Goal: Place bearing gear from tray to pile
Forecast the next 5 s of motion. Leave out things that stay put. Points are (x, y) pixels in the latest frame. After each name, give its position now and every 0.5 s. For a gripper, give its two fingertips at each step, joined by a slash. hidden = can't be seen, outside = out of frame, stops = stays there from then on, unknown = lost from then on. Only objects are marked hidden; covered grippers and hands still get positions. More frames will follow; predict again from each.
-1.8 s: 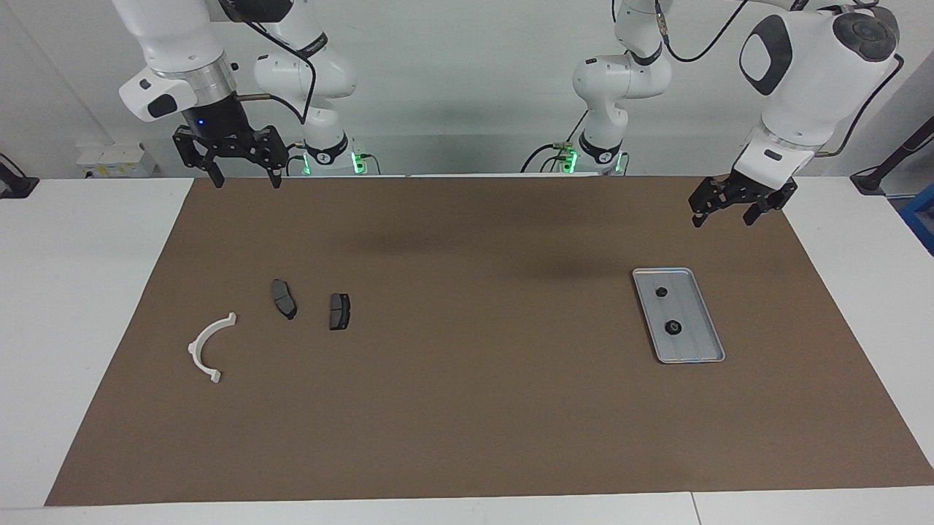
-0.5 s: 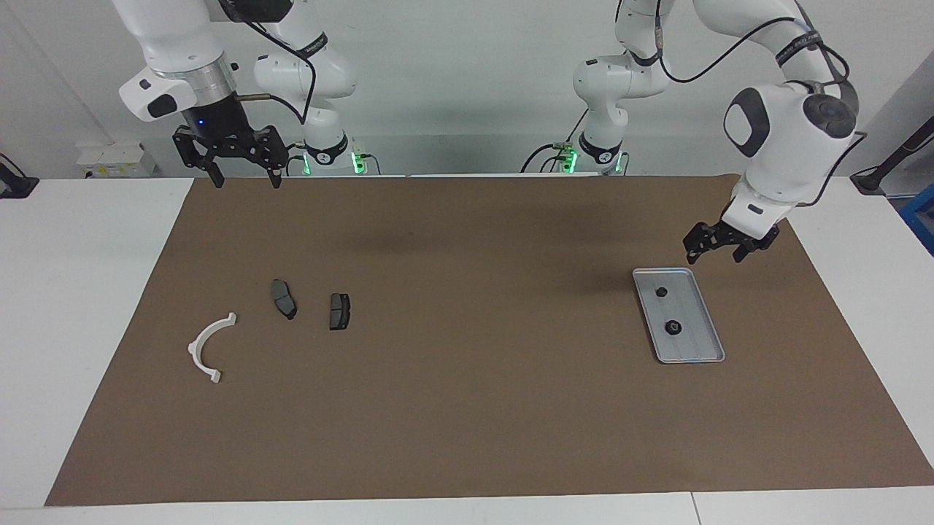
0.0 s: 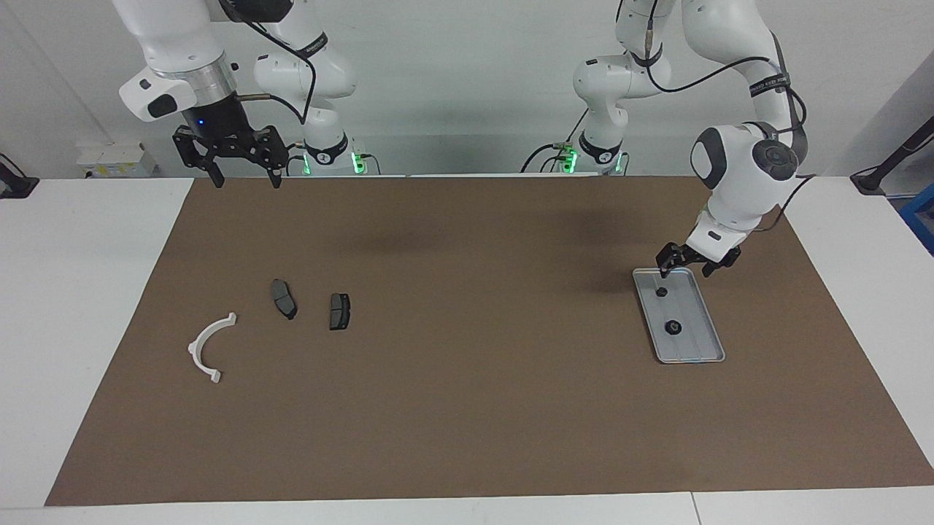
small black bearing gear: (661, 292) (661, 292) (661, 292) (661, 292) (661, 292) (661, 292) (671, 294) (598, 301) (514, 310) (497, 316) (493, 319)
robot's left gripper: (665, 276)/(704, 275) (657, 279)/(694, 278) (647, 286)/(684, 286) (646, 287)/(683, 286) (645, 289)/(678, 288) (655, 291)/(664, 291) (670, 293)/(680, 293) (601, 305)/(612, 305) (500, 306)/(510, 305) (494, 316)/(504, 315) (488, 316)/(498, 315)
robot's right gripper: (222, 184)/(275, 184) (222, 184)/(275, 184) (222, 184)/(275, 184) (222, 184)/(275, 184) (222, 184)/(275, 184) (227, 188)/(279, 188) (236, 209)/(287, 209) (239, 210)/(289, 209) (279, 211)/(320, 219) stops

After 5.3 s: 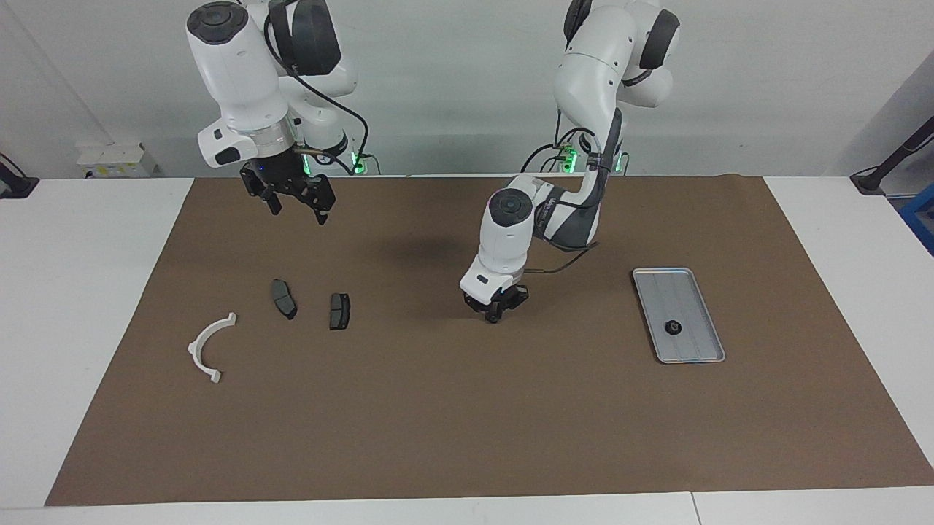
robot's left gripper: (488, 318)/(497, 317) (486, 321)/(509, 319) (584, 310)/(627, 306) (712, 280)/(757, 277) (685, 288)/(726, 288) (663, 303)/(702, 303) (651, 316)/(689, 317) (651, 323)/(689, 323) (657, 325)/(695, 324) (655, 328)/(693, 328) (665, 333)/(682, 332)
robot's right gripper: (279, 212)/(321, 221) (278, 211)/(322, 221) (280, 211)/(324, 220) (345, 233)/(386, 244) (423, 266)/(460, 279) (465, 295)/(502, 312) (479, 312)/(515, 328) (477, 315)/(513, 331) (482, 317)/(515, 330) (475, 315)/(506, 326) (477, 316)/(507, 326)

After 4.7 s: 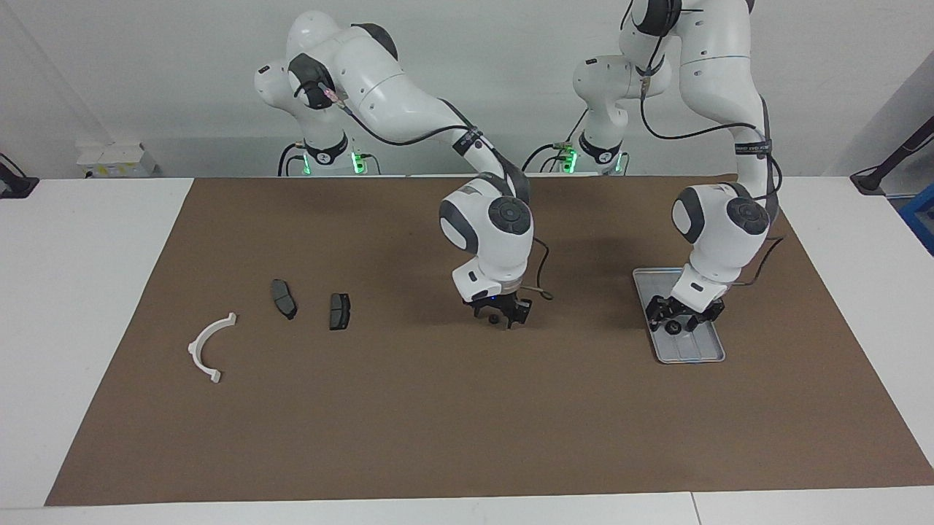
small black bearing gear: (493, 319) (493, 319) (492, 319) (488, 319) (371, 312) (306, 348) (274, 373) stops
large black bearing gear: (673, 327) (673, 327) (701, 321) (705, 322) (649, 321) (553, 315) (494, 316) (487, 325) stops
robot's left gripper: (657, 330)/(690, 329) (667, 333)/(681, 333) (696, 325)/(711, 325) (702, 325)/(718, 325) (647, 324)/(662, 323) (516, 308)/(531, 307) (486, 321)/(502, 321) (477, 327)/(491, 326) (478, 330)/(493, 329) (478, 333)/(500, 332) (518, 341)/(560, 336)
robot's right gripper: (478, 316)/(509, 326) (478, 315)/(504, 324) (483, 318)/(494, 322) (481, 318)/(491, 322) (362, 310)/(375, 311) (262, 352)/(274, 351) (269, 379)/(280, 378) (270, 380)/(281, 379) (262, 380)/(294, 376) (260, 365)/(307, 358) (312, 332)/(357, 335)

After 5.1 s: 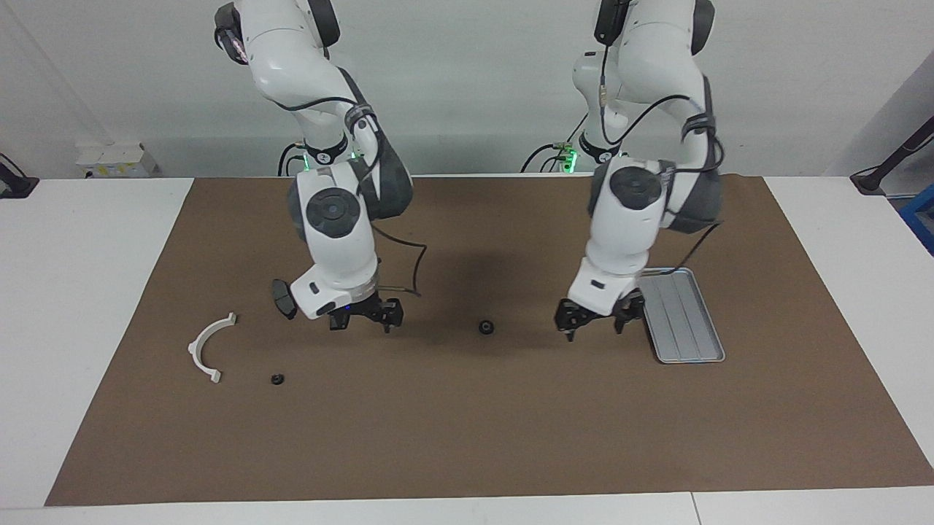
large black bearing gear: (486, 327) (486, 327) (486, 327) (486, 327) (485, 327) (483, 327) (435, 334) (337, 359) (324, 374) stops
robot's left gripper: (571, 338)/(615, 331) (746, 301)/(791, 290) (801, 255)/(843, 241) (786, 195)/(826, 181) (784, 195)/(825, 183) (756, 204)/(800, 194) (722, 207)/(768, 200) (700, 210)/(746, 205) (691, 214)/(738, 210) stops
robot's right gripper: (341, 322)/(385, 329) (447, 290)/(486, 302) (465, 306)/(502, 319) (466, 314)/(502, 327) (469, 321)/(496, 330) (475, 326)/(488, 331) (443, 327)/(458, 332) (307, 366)/(325, 365) (312, 380)/(328, 378) (306, 380)/(334, 378) (296, 379)/(340, 375)

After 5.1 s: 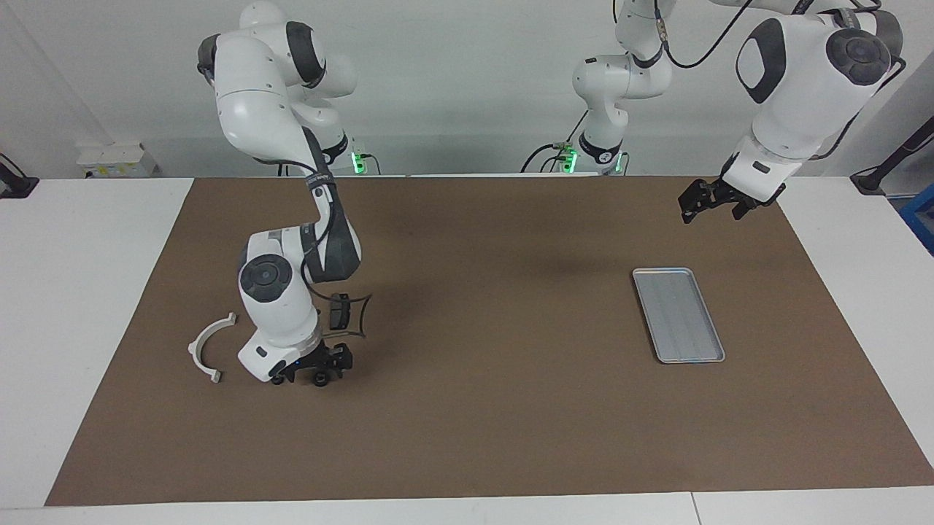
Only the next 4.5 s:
robot's right gripper: (293, 379)/(338, 375) (271, 371)/(318, 369) (256, 297)/(306, 296) (245, 207)/(297, 208) (239, 177)/(290, 180) (237, 174)/(289, 177) stops

